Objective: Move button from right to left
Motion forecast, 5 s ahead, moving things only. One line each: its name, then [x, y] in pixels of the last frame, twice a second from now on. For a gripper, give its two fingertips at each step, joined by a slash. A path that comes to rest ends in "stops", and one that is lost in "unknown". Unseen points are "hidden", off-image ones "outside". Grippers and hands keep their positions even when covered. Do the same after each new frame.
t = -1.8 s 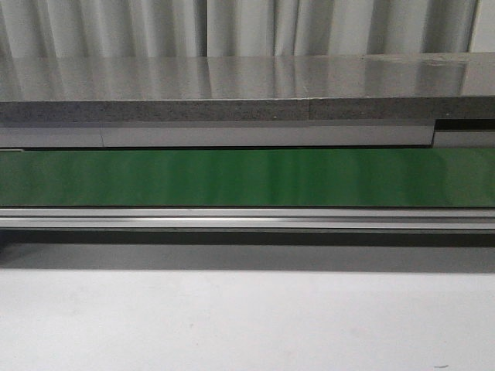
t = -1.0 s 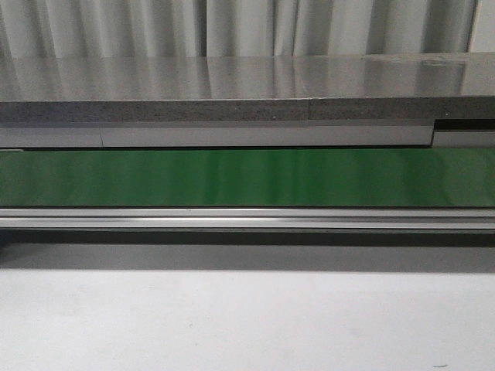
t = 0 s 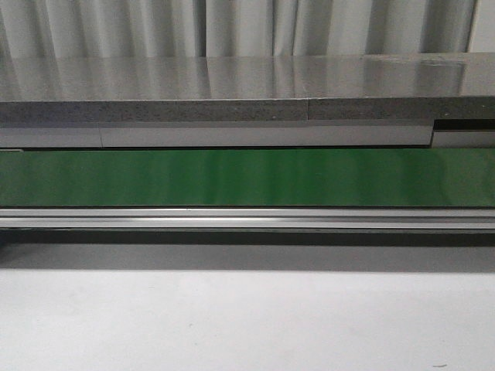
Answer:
yellow-capped black push button: hidden hidden hidden [491, 162] [472, 163] [436, 163] [399, 163] [362, 163] [326, 163] [289, 163] [252, 164]

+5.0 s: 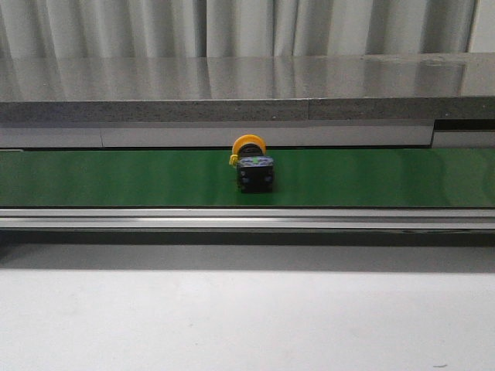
yellow-capped black push button: [252, 164] [215, 164] [180, 164] [145, 164] [113, 164] [75, 158] [17, 139] hidden hidden hidden hidden
black gripper: outside outside outside [0, 102]/[73, 94] [50, 148]/[130, 140] [48, 174]/[106, 174] [0, 155]/[39, 153] outside outside outside outside

